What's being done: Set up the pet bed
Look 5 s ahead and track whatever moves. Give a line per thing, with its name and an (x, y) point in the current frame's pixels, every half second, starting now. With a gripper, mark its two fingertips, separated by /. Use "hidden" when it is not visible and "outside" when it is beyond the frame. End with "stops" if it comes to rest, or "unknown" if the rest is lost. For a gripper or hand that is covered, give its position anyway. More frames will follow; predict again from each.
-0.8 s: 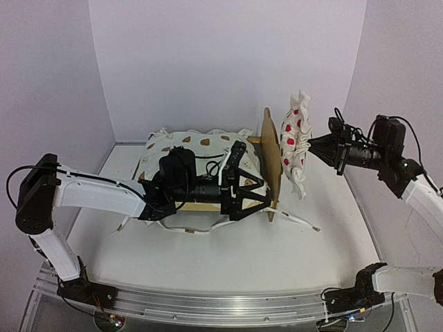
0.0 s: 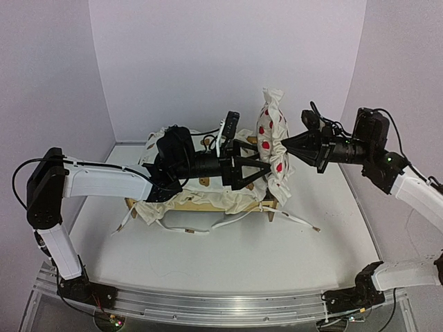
white ruffled pillow with red strawberry print: (274, 145) (273, 145) (267, 144) (256, 140) (245, 137) (245, 142) (245, 147) stops
robot's left gripper: (264, 152)/(269, 167) (259, 148)/(264, 164) (262, 154)/(262, 154) (245, 128)/(245, 128) (239, 141)/(239, 141) (241, 149)/(241, 149) (240, 151)/(255, 153) (211, 135)/(239, 138) (143, 152)/(172, 155) (130, 187)/(158, 190) (128, 206)/(154, 209)
robot's right gripper: (282, 145)/(282, 145) (281, 146)/(281, 146) (280, 144)/(280, 144) (288, 152)/(295, 167) (319, 171)/(336, 181) (323, 183)/(342, 190) (325, 186)/(345, 192) (320, 187)/(345, 194) (315, 192)/(340, 198) (314, 205)/(337, 211) (311, 206)/(334, 211)

